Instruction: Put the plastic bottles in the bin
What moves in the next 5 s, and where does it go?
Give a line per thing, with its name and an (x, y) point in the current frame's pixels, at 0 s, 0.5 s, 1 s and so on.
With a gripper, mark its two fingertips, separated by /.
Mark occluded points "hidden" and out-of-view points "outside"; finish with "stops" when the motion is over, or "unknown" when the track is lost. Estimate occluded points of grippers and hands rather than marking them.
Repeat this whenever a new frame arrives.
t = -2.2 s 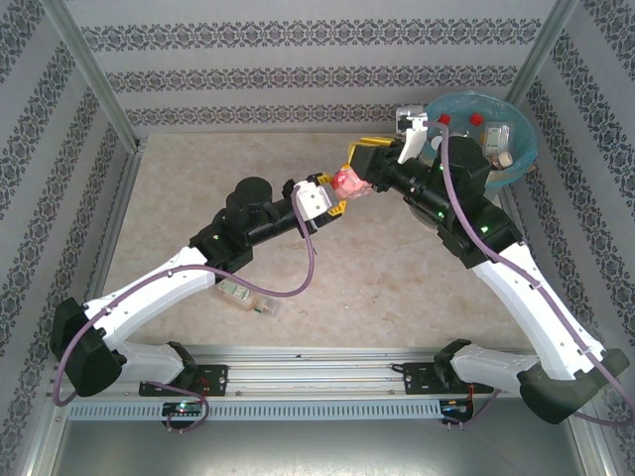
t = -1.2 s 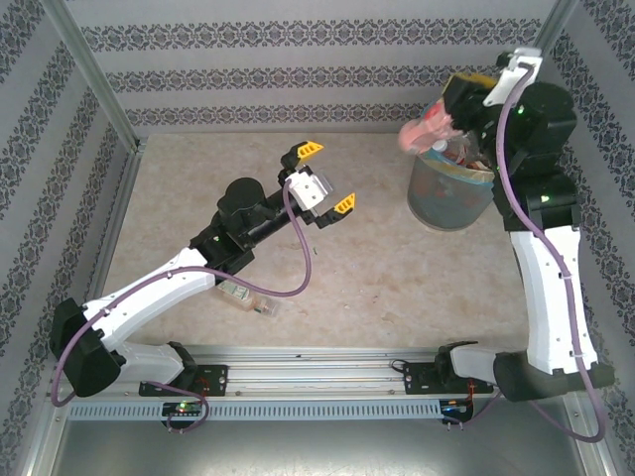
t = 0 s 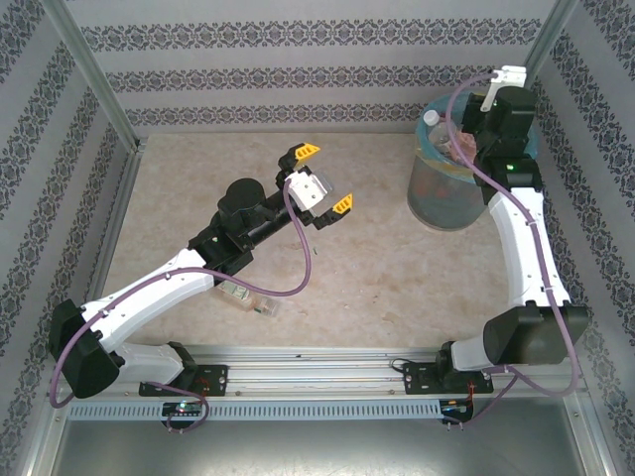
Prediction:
clear bottle with white cap: (443, 138) (446, 126) (444, 127) (444, 126) (445, 125) (449, 123) (449, 120) (449, 118) (453, 117) (458, 115) (458, 115)
robot's left gripper: (320, 152)/(349, 193) (320, 157)/(348, 197) (325, 159)/(352, 198) (328, 155)/(356, 191) (329, 155)/(357, 191) (328, 155)/(356, 190) (327, 156)/(356, 190) (325, 161)/(353, 195) (324, 161)/(353, 195) (266, 181)/(302, 196) (223, 271)/(259, 264)
robot's right gripper: (480, 99)/(495, 100) (503, 104)/(516, 109) (484, 93)/(498, 95) (473, 89)/(488, 87) (462, 107)/(476, 104) (477, 113)/(490, 113) (484, 122)/(498, 124) (463, 139)/(477, 142) (445, 131)/(464, 138) (444, 130)/(466, 139) (425, 129)/(451, 131)

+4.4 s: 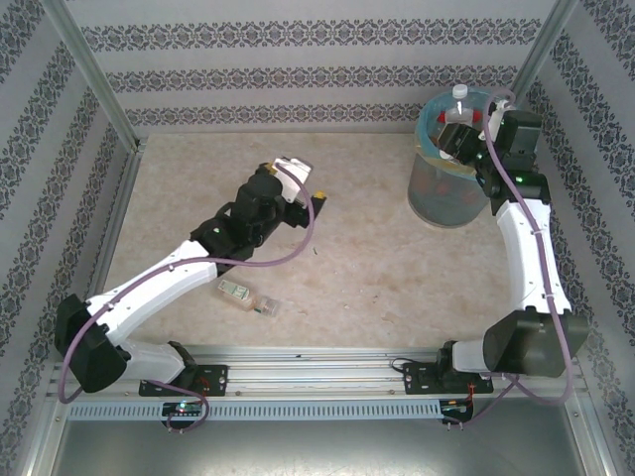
clear bottle with green neck band: (246, 297) (246, 297) (246, 297) (248, 295) (253, 291) (272, 200) (296, 141) (315, 140) (323, 142) (330, 144) (377, 115)
robot's left gripper: (281, 171)/(317, 192) (230, 258)/(266, 255) (216, 296)/(250, 279) (236, 297)/(264, 276) (247, 290)/(264, 281) (267, 199)/(281, 192) (297, 142)/(301, 133) (320, 136)/(319, 133) (332, 140)/(327, 136) (331, 139)/(327, 136) (315, 113)/(310, 108)
robot's right gripper: (447, 132)/(468, 141) (429, 128)/(456, 131) (410, 150)/(436, 149) (422, 160)/(450, 158) (420, 165)/(449, 164) (377, 168)/(401, 163) (313, 194)/(332, 176) (325, 189)/(348, 170) (336, 186)/(357, 170) (340, 172)/(353, 163) (370, 162)/(384, 152)

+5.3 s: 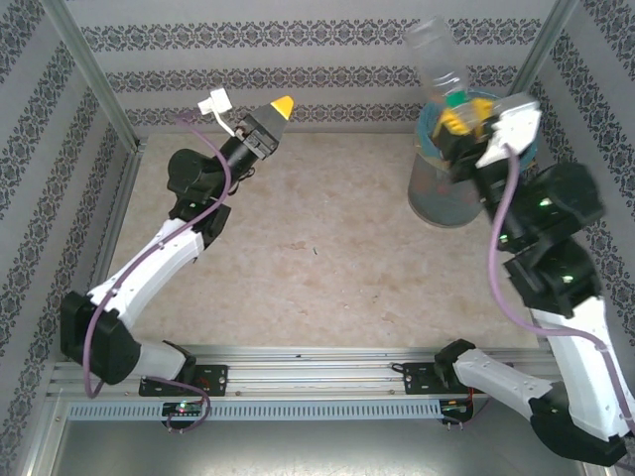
red-labelled plastic bottle: hidden (470, 152) (469, 151) (468, 149) (453, 147) (453, 148) (450, 146) (448, 143) stops
clear bottle with green neck band: (442, 69) hidden (499, 144) (495, 145) (484, 145) (483, 146) (483, 149) stops
robot's left gripper: (286, 99)/(289, 99) (278, 132)/(299, 129) (277, 149)/(301, 145) (276, 159)/(300, 154) (275, 164)/(300, 159) (275, 169)/(300, 163) (242, 162)/(277, 160) (170, 222)/(207, 217) (181, 227)/(217, 224) (183, 226)/(218, 226) (184, 219)/(219, 218)
robot's right gripper: (447, 111)/(469, 105) (513, 129)/(535, 129) (503, 151)/(519, 153) (487, 152)/(506, 157) (459, 143)/(481, 152) (456, 143)/(477, 153) (466, 124)/(488, 135) (433, 217)/(460, 221) (432, 227)/(461, 228) (417, 233)/(446, 232) (417, 218)/(450, 221)

